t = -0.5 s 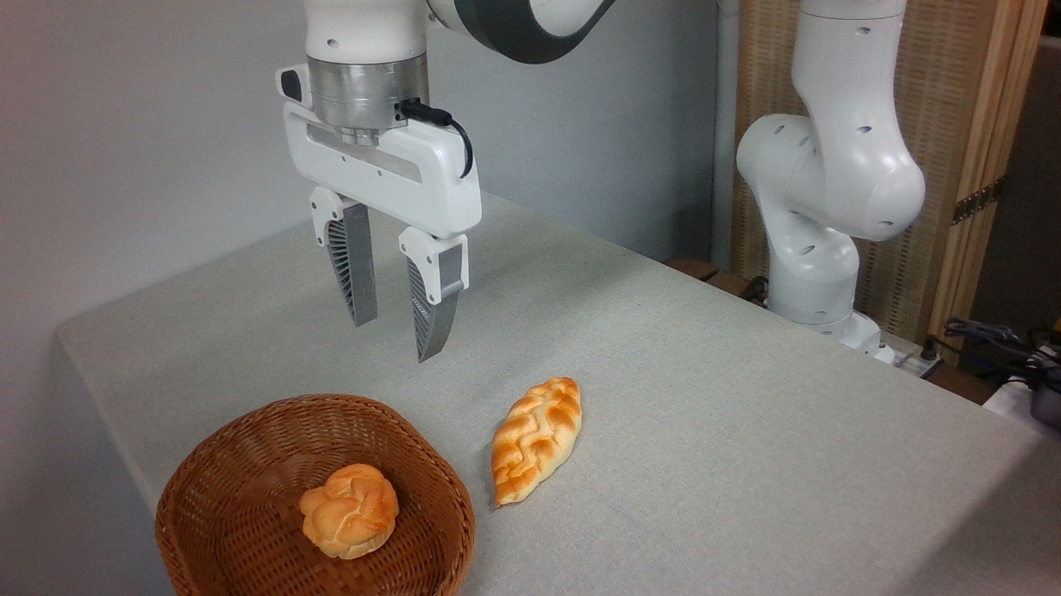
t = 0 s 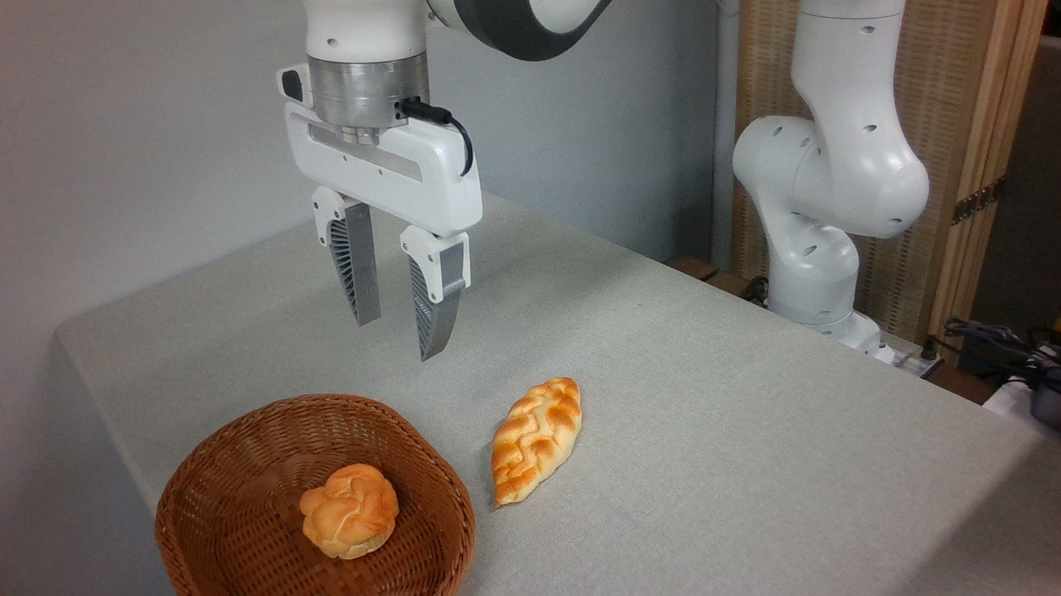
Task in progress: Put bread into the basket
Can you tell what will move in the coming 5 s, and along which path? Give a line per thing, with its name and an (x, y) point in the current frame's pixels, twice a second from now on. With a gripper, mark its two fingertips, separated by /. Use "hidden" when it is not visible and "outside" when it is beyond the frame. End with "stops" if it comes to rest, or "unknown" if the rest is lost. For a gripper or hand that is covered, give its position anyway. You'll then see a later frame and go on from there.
long braided bread: (537, 439) (537, 439) (537, 439) (538, 439) (539, 440) (540, 440) (528, 430) (512, 417) (446, 398) (366, 379) (295, 432)
robot gripper: (368, 321)/(431, 358) (417, 352)/(480, 389) (466, 384)/(529, 420) (498, 405)/(558, 441) (505, 413)/(558, 447) (511, 421)/(557, 452) (505, 416)/(542, 441) (496, 407)/(524, 425) (434, 387)/(459, 405) (360, 364)/(383, 384) (285, 411)/(315, 440)

